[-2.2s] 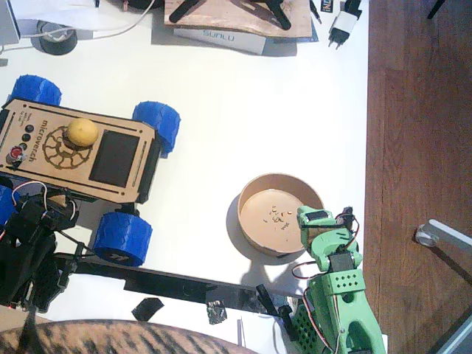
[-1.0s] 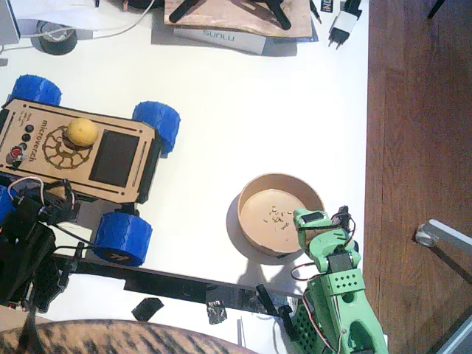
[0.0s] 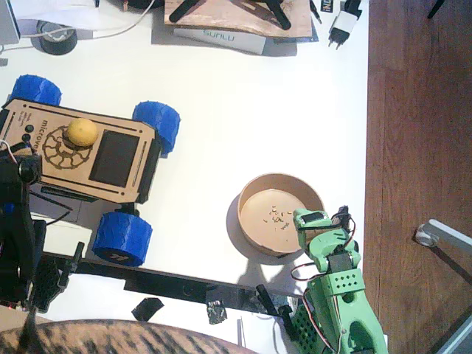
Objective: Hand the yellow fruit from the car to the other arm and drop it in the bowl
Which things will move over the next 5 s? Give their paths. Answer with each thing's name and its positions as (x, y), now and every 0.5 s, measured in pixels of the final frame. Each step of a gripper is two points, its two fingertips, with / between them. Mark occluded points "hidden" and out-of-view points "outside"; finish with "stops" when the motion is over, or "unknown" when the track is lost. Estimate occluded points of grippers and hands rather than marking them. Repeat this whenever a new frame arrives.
yellow fruit: (83, 132) (83, 132) (83, 132) (83, 132) (83, 132) (83, 132) (83, 132) (83, 132) (83, 132) (82, 134) (81, 143)
left gripper: (29, 165)/(24, 161) (35, 148)/(31, 142) (39, 143)/(36, 131) (54, 147)/(52, 127) (68, 150)/(66, 123) (74, 147)/(73, 119) (77, 146)/(76, 117) (78, 147)/(79, 117) (79, 147)/(79, 118) (79, 148)/(79, 122) (79, 157)/(77, 129)

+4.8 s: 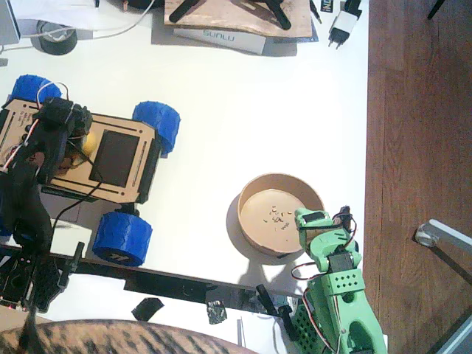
yellow fruit: (81, 142) (81, 145) (119, 182) (167, 227) (187, 251) (187, 255) (188, 255) (189, 255) (190, 253) (190, 249) (191, 246)
left gripper: (78, 155)/(77, 128) (79, 159)/(77, 130) (117, 195)/(115, 167) (164, 240)/(164, 213) (184, 264)/(184, 237) (186, 268)/(184, 240) (186, 268)/(184, 240) (187, 267)/(185, 240) (188, 266)/(185, 238) (189, 262)/(186, 235) (191, 259)/(186, 232)
right gripper: (298, 210)/(301, 212) (299, 210)/(302, 212) (300, 209)/(303, 211) (301, 208)/(304, 210) (280, 216)/(284, 216) (253, 237)/(257, 234) (232, 268)/(235, 263) (215, 274)/(218, 268) (203, 266)/(209, 256) (194, 265)/(209, 250) (191, 262)/(210, 244)

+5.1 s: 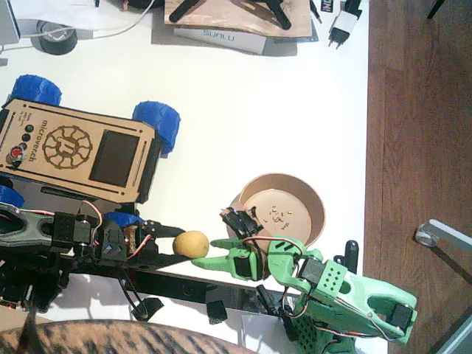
yellow fruit: (191, 245) (192, 240) (195, 233) (195, 233) (190, 252) (189, 254) (190, 254) (190, 254) (189, 255) (188, 260) (190, 261)
left gripper: (191, 258)/(186, 232) (192, 254)/(186, 227) (195, 247)/(188, 221) (195, 247)/(189, 221) (188, 265)/(186, 238) (189, 266)/(186, 240) (189, 266)/(186, 240) (189, 266)/(186, 240) (189, 268)/(186, 241) (187, 272)/(184, 246) (187, 274)/(185, 247)
right gripper: (191, 262)/(210, 243) (193, 256)/(211, 236) (196, 249)/(214, 228) (196, 249)/(216, 226) (197, 242)/(219, 218) (194, 241)/(216, 217) (182, 236)/(204, 214) (172, 246)/(191, 226) (168, 254)/(185, 235) (165, 254)/(183, 241) (173, 268)/(190, 254)

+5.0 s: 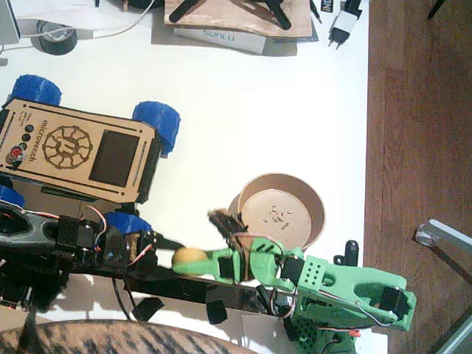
yellow fruit: (190, 261) (190, 254) (189, 251) (189, 251) (197, 238) (215, 210) (233, 191) (252, 192) (272, 194) (286, 195) (281, 198)
left gripper: (187, 274)/(185, 247) (188, 267)/(185, 240) (188, 265)/(185, 237) (188, 264)/(185, 237) (189, 264)/(184, 230) (191, 265)/(180, 216) (183, 261)/(169, 205) (148, 244)/(138, 206) (112, 227)/(106, 207) (78, 210)/(75, 204) (56, 199)/(51, 195)
right gripper: (173, 268)/(190, 254) (176, 263)/(191, 248) (178, 256)/(190, 243) (178, 256)/(190, 243) (186, 242)/(198, 231) (204, 211)/(214, 207) (223, 189)/(232, 191) (247, 188)/(251, 196) (271, 187)/(270, 202) (289, 186)/(285, 206) (287, 182)/(285, 206)

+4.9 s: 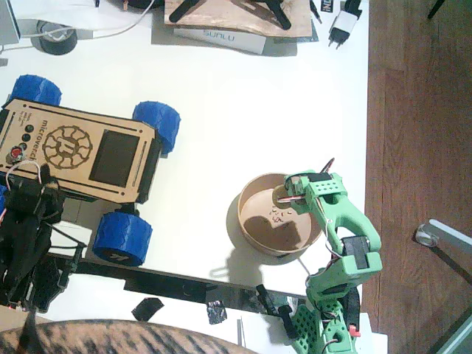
yellow fruit: (286, 195) (268, 206) (254, 205) (263, 204) stops
right gripper: (289, 186)/(285, 206) (282, 172)/(285, 206) (287, 173)/(290, 202) (309, 178)/(310, 191) (322, 184)/(322, 194) (322, 192)/(323, 201) (322, 204)/(323, 209) (319, 210)/(321, 214) (318, 213)/(320, 216) stops

